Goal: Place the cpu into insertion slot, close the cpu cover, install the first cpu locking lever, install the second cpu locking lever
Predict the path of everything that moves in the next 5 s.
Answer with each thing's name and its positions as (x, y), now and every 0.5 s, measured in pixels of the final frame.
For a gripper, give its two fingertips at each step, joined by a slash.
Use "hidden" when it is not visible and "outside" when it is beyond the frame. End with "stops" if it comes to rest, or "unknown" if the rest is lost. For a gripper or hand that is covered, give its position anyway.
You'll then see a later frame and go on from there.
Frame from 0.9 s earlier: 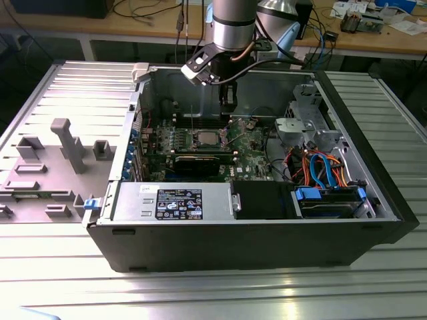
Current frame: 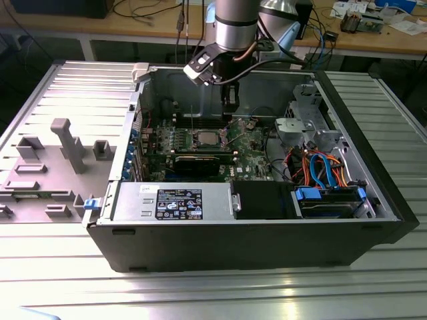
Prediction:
gripper: (226, 124)/(226, 124) (226, 124)/(226, 124) (227, 124)/(227, 124) (229, 124)/(229, 124) (231, 124)/(231, 124) (232, 124)/(232, 124) (234, 124)/(234, 124) (234, 124)/(234, 124) (235, 124)/(234, 124) stops

